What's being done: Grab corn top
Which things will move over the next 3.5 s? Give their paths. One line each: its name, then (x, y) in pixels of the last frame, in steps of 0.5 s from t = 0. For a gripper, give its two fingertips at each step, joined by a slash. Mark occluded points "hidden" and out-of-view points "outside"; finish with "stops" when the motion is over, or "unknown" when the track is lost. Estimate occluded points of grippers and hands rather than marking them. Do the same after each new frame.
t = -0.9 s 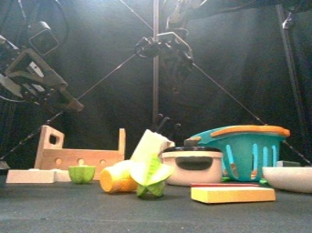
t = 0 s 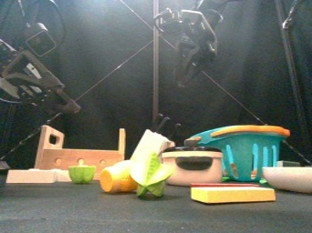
beige toy pot with black lid: (192, 166) (192, 166) (192, 166) (192, 166) (192, 166) (192, 166) (194, 166) (198, 166)
robot's right gripper: (173, 72)/(181, 82) (173, 86)/(182, 95) (164, 95)/(172, 108) (148, 113)/(160, 123) (134, 125)/(151, 133) (130, 143)/(152, 148) (123, 155)/(145, 158) (124, 168)/(145, 169)

